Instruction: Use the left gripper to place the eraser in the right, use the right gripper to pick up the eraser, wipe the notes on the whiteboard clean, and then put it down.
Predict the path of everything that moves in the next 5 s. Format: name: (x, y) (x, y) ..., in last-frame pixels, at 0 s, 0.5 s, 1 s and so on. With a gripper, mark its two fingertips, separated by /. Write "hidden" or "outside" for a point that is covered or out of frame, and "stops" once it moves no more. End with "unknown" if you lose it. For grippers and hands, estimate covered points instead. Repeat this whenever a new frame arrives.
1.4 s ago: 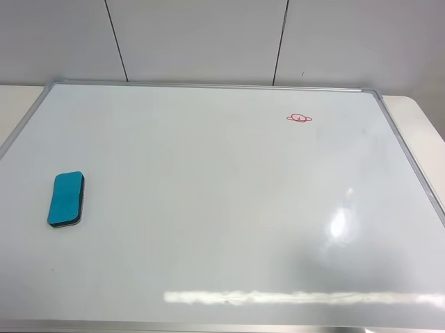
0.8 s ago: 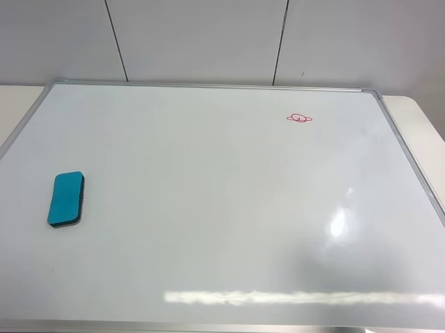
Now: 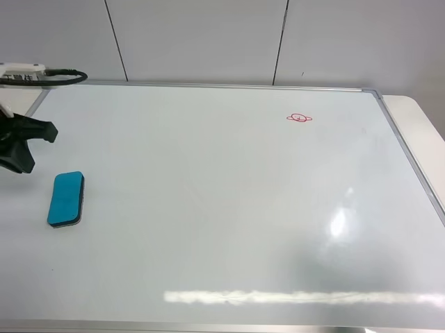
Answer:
teal whiteboard eraser: (67, 199) (82, 196) (98, 192) (142, 193) (224, 200) (302, 206) (321, 203) (334, 201) stops
left gripper: (30, 173)/(22, 173) (61, 177)/(54, 177) (91, 181)/(86, 182) (144, 187)/(139, 188) (224, 193)/(219, 195) (302, 197)/(297, 199) (328, 151)/(322, 153) (280, 106)/(274, 107) (118, 77)/(111, 78) outside outside

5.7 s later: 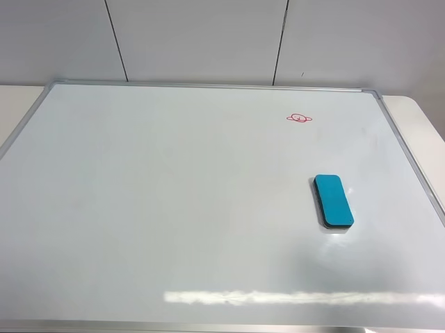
right gripper: outside outside outside outside (370, 162)/(440, 180) (337, 190)/(399, 202) (316, 197)/(373, 206) (309, 192)/(366, 201) (313, 197)/(370, 203) (308, 202)/(361, 204) (319, 202)/(350, 203)

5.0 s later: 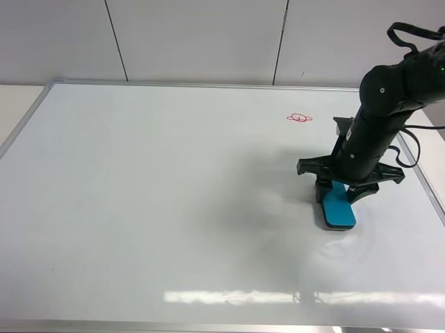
teal whiteboard eraser: (336, 203) (325, 163) (296, 131) (295, 117) (309, 116) (292, 117) (294, 116) (330, 113) (348, 110) (352, 108) (367, 142)
right gripper: (319, 202)/(350, 203) (308, 165)/(338, 163) (283, 133)/(306, 131) (283, 117)/(305, 119) (297, 116)/(319, 116) (279, 120)/(302, 117) (281, 120)/(303, 115) (317, 116)/(340, 112) (334, 113)/(359, 110) (335, 110)/(364, 108) (348, 144)/(381, 143)

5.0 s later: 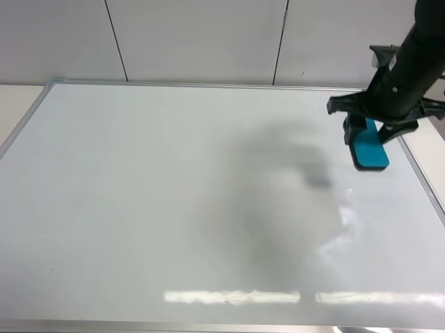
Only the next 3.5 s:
teal whiteboard eraser: (367, 142) (370, 201) (359, 215) (341, 220) stops
right gripper: (348, 144)/(381, 143) (350, 200)/(385, 202) (342, 211)/(383, 213) (331, 211)/(393, 214) (362, 173)/(430, 185) outside outside outside

